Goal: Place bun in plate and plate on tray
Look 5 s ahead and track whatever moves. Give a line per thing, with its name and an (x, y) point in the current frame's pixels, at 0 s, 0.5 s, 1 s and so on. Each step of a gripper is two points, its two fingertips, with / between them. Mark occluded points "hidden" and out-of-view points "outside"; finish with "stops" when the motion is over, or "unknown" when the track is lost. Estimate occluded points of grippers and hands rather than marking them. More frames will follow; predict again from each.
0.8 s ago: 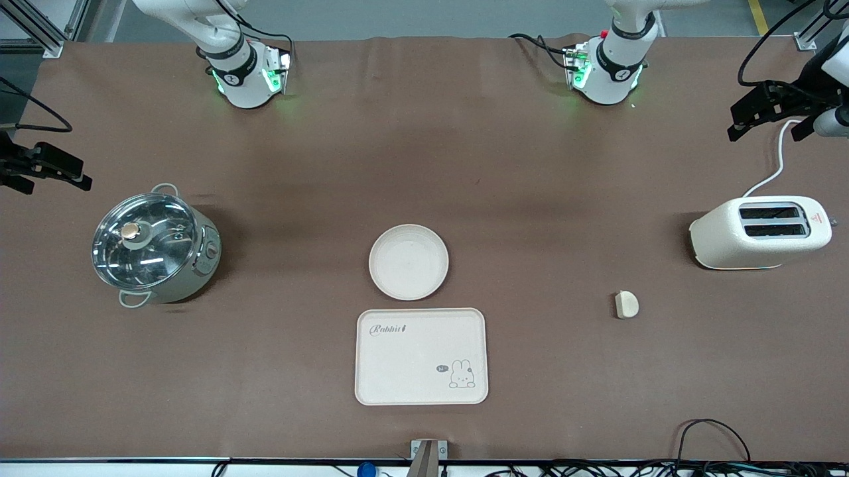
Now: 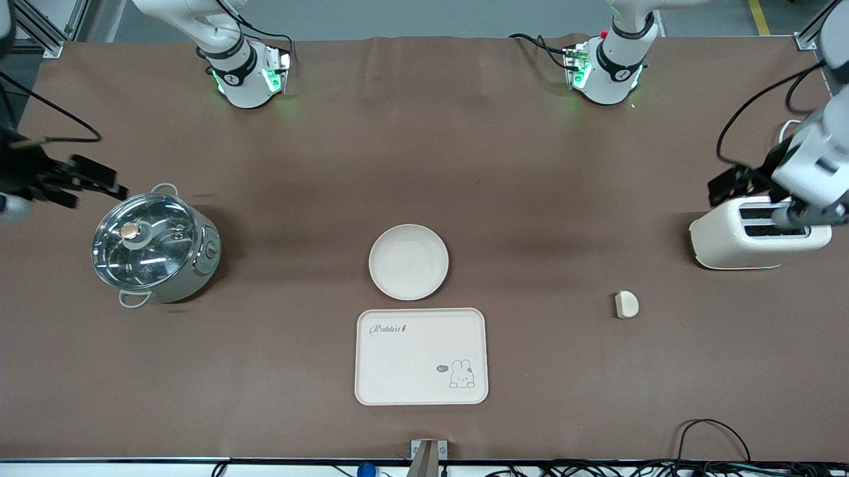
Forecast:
small white bun: (626, 305) (626, 305) (626, 305) (625, 307) (579, 300) (490, 276) (419, 260) (412, 263) (409, 265) (413, 298) (419, 334)
round cream plate: (409, 261) (409, 261) (409, 261) (409, 261) (409, 261) (409, 261) (409, 259) (408, 259) (403, 262) (406, 295) (411, 331)
robot's left gripper: (713, 201)/(768, 198) (647, 281)/(689, 277) (617, 300)/(650, 296) (619, 311)/(634, 308) (579, 306)/(584, 304) (468, 273)/(474, 270) (414, 262)/(423, 256) (401, 274)/(423, 257) (431, 280)/(458, 255) (588, 268)/(625, 243) (704, 192)/(756, 176)
robot's right gripper: (78, 204)/(124, 196) (227, 275)/(266, 266) (292, 282)/(326, 276) (326, 277)/(358, 271) (351, 268)/(382, 263) (361, 261)/(389, 256) (372, 261)/(377, 260) (374, 261)/(375, 261) (364, 263)/(365, 263) (369, 287)/(370, 287) (375, 333)/(377, 333)

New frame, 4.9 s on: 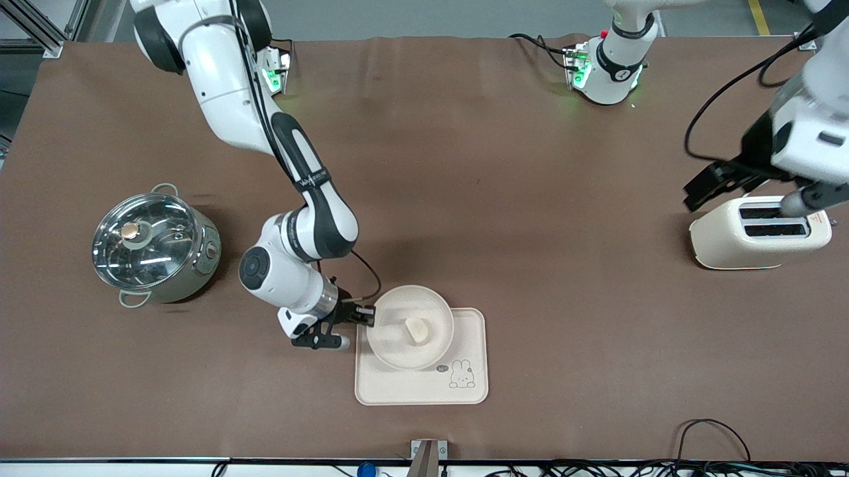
small white bun: (418, 330) (424, 350) (424, 354) (420, 350) (412, 352) stops
round cream plate: (410, 327) (418, 347) (418, 351) (415, 347) (407, 348) stops
robot's left gripper: (689, 207)/(739, 190) (732, 158)/(790, 145) (725, 158)/(782, 148) (722, 161)/(778, 152) (719, 161)/(775, 153) (716, 161)/(772, 153) (709, 160)/(765, 153) stops
robot's right gripper: (371, 323)/(372, 323) (381, 348)/(382, 348) (383, 344)/(384, 344) (377, 341)/(378, 341) (362, 341)/(381, 342) (337, 342)/(367, 345) (268, 336)/(301, 339) (143, 292)/(187, 291) (62, 225)/(115, 225) (30, 198)/(86, 197) (5, 162)/(65, 160)

